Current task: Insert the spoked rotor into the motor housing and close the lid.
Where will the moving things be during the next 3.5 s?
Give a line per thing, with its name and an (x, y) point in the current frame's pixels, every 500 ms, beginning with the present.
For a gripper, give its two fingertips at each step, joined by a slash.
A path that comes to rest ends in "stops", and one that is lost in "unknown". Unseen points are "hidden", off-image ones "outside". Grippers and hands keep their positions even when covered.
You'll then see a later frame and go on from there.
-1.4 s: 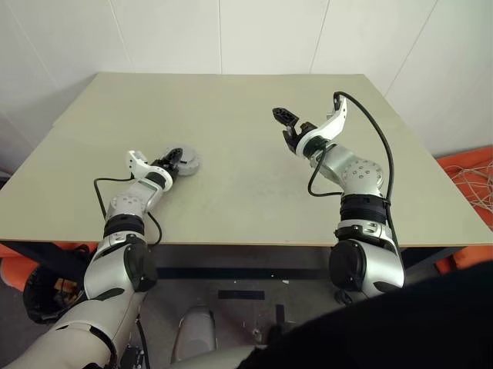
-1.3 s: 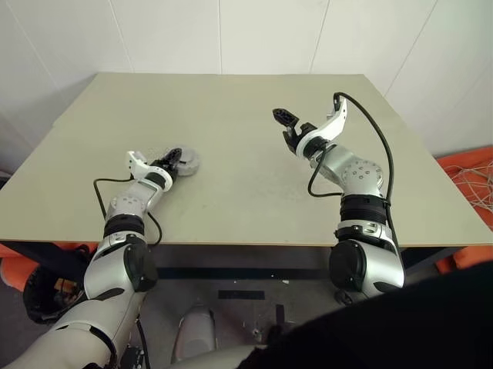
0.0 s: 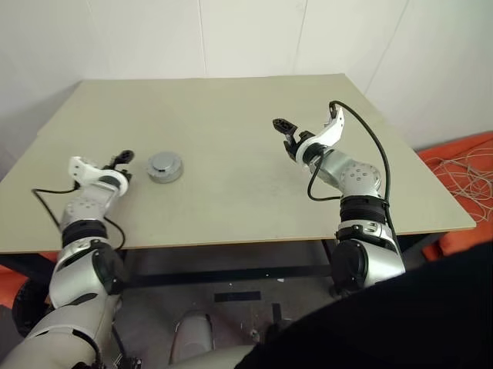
left gripper: (128, 151)/(132, 155) (165, 148)/(170, 149) (209, 150)/(215, 152) (200, 164)/(211, 172) (194, 159)/(213, 170) (197, 158)/(220, 170) (202, 162)/(225, 174) (204, 164)/(226, 175)
right gripper: (273, 123)/(275, 119) (273, 133)/(275, 130) (275, 146)/(279, 143) (282, 161)/(295, 155) (277, 169)/(297, 157) (279, 166)/(306, 153) (279, 168)/(305, 155) (276, 170)/(300, 156)

